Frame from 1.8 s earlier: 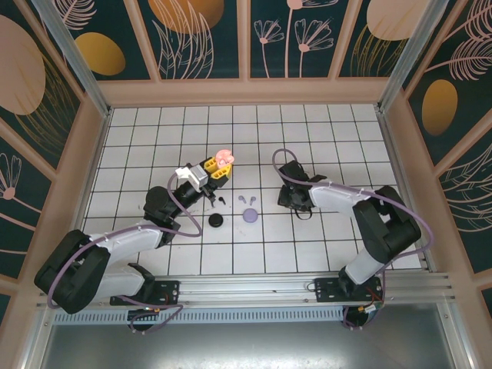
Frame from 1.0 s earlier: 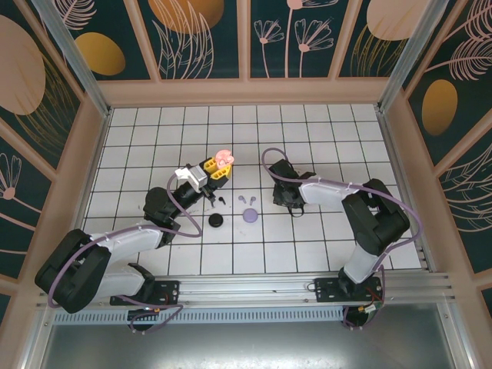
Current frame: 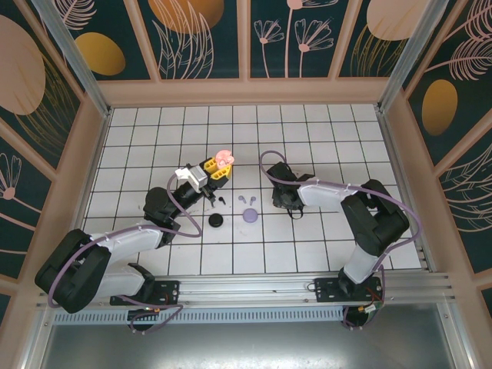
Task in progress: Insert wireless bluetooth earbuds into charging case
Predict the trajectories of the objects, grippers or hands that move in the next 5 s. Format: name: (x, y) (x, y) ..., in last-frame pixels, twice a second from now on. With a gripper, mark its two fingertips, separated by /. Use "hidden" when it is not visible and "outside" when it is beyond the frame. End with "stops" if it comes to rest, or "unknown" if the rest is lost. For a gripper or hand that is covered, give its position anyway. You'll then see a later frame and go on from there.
pink charging case: (224, 159) (225, 159) (226, 160) (228, 160) (231, 160) (234, 160) stops
pink earbud: (230, 159) (231, 159) (232, 160) (234, 160) (237, 161) (239, 162) hidden hidden (240, 161) (240, 161) hidden
robot's left gripper: (226, 159)/(230, 164) (226, 159)/(230, 164) (228, 159)/(231, 164) (232, 160)/(235, 165) (236, 161)/(239, 167) (238, 160)/(241, 166) stops
robot's right gripper: (279, 198)/(287, 199) (282, 199)/(286, 199) (279, 188)/(283, 189) (265, 141)/(268, 140) (252, 140)/(255, 137) (244, 151)/(246, 148) (241, 153)/(242, 150) (238, 153)/(240, 151) (242, 148)/(243, 146) stops

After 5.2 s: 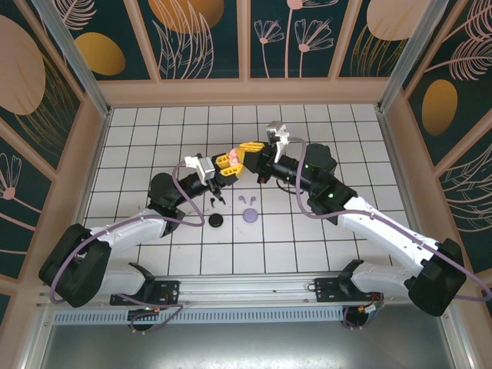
pink charging case: (235, 158) (236, 157) (236, 157) (237, 157) (236, 155) (235, 152) (236, 153) (237, 154) (242, 149) (249, 143) hidden
robot's left gripper: (240, 158)/(243, 164) (239, 156)/(242, 162) (239, 156)/(242, 162) (240, 157)/(243, 162) (239, 155)/(242, 160) (237, 152)/(241, 157) (237, 152)/(240, 157) (238, 153)/(241, 158) (243, 156)/(246, 161) (247, 151)/(250, 156) (269, 146)/(273, 147)
robot's right gripper: (239, 148)/(240, 146) (239, 147)/(240, 146) (238, 149)/(239, 147) (239, 151)/(241, 149) (236, 151)/(241, 146) (230, 153)/(242, 143) (233, 146)/(251, 135) (250, 113)/(255, 111) (237, 131)/(238, 130) (284, 140)/(284, 140) (311, 154)/(317, 156)

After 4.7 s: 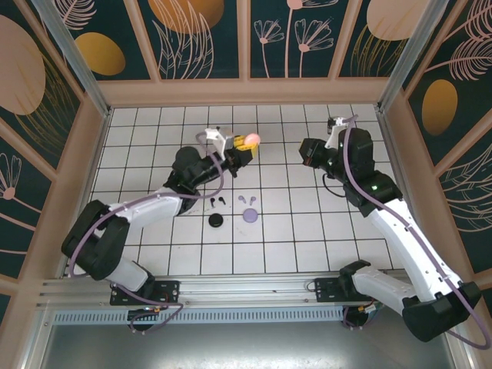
pink charging case: (252, 141) hidden hidden (282, 172) (282, 172) (282, 172) (282, 172) (282, 172) hidden (282, 172) (282, 172)
robot's left gripper: (253, 139)/(256, 143) (279, 162)/(283, 161) (286, 169)/(289, 167) (282, 172)/(290, 166) (273, 165)/(284, 157) (256, 130)/(273, 126) (216, 131)/(246, 129) (187, 137)/(217, 130) (169, 149)/(200, 141) (159, 156)/(188, 143) (159, 158)/(188, 144)
robot's right gripper: (301, 140)/(303, 140) (314, 155)/(322, 158) (314, 151)/(324, 156) (313, 151)/(324, 156) (313, 150)/(326, 155) (304, 156)/(318, 161) (278, 186)/(296, 188) (271, 189)/(296, 191) (246, 203)/(269, 198) (238, 212)/(257, 205) (239, 215)/(256, 209)

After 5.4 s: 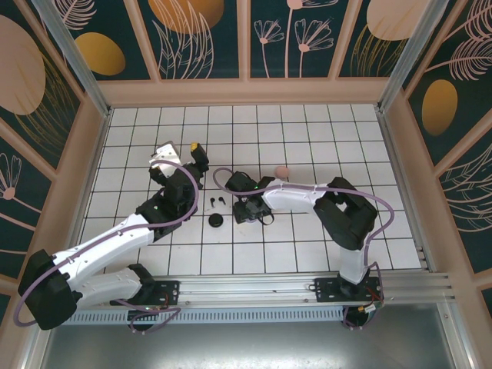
purple charging case: (250, 215) (250, 215) hidden hidden hidden hidden hidden (247, 149) stops
robot's left gripper: (163, 158)/(191, 144) (165, 158)/(192, 143) (168, 158)/(195, 142) (186, 153)/(215, 148) (217, 154)/(237, 162) (238, 158)/(248, 166) (244, 153)/(252, 160) (246, 147)/(253, 153) (245, 145)/(250, 149) stops
robot's right gripper: (239, 215)/(254, 209) (239, 217)/(252, 211) (240, 216)/(251, 212) (245, 188)/(257, 187) (259, 153)/(269, 156) (257, 135)/(265, 142) (249, 136)/(256, 143) (243, 138)/(250, 146) (242, 139)/(249, 146) (242, 138)/(249, 145) (239, 132)/(252, 146)

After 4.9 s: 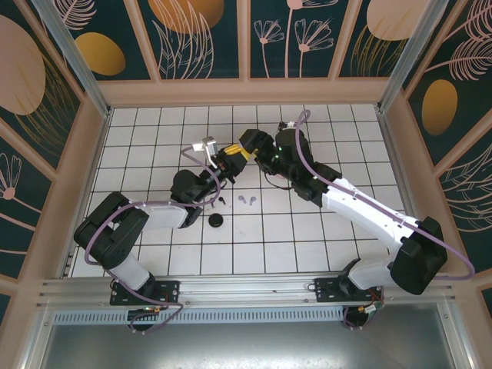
purple charging case: (245, 147) (252, 151) (258, 156) (263, 160) (264, 161) stops
robot's left gripper: (246, 145)/(248, 147) (247, 148)/(249, 149) (257, 150)/(259, 152) (263, 160)/(264, 163) (264, 161)/(265, 164) stops
robot's right gripper: (240, 135)/(250, 146) (265, 119)/(277, 132) (275, 145)/(294, 142) (271, 159)/(288, 149) (269, 162)/(285, 153) (278, 157)/(295, 152) (277, 164)/(288, 157) (275, 167)/(283, 161) (275, 166)/(282, 160) (271, 164)/(278, 159) (271, 160)/(275, 157)

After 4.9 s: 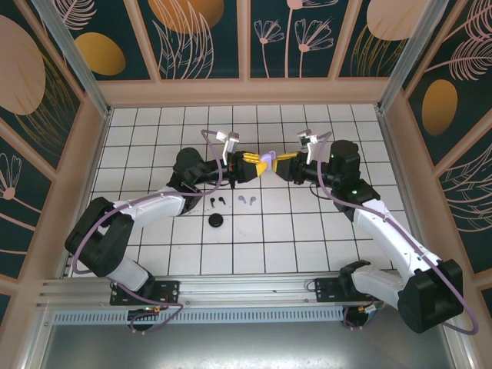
purple charging case: (268, 160) (267, 159) (267, 156) (269, 151) (272, 146) (274, 148) (271, 154) (267, 154) stops
robot's left gripper: (267, 161)/(267, 164) (267, 160)/(267, 163) (266, 157)/(267, 160) (259, 146)/(267, 158) (244, 139)/(259, 156) (250, 128)/(264, 151) (253, 146)/(261, 164) (258, 151)/(264, 167) (261, 152)/(265, 163) (263, 156)/(265, 163) (264, 159)/(265, 162)
robot's right gripper: (271, 160)/(276, 156) (271, 159)/(271, 159) (271, 156)/(271, 155) (274, 154)/(274, 154) (277, 143)/(278, 143) (281, 145)/(281, 144) (277, 149)/(278, 148) (270, 152)/(270, 152) stops

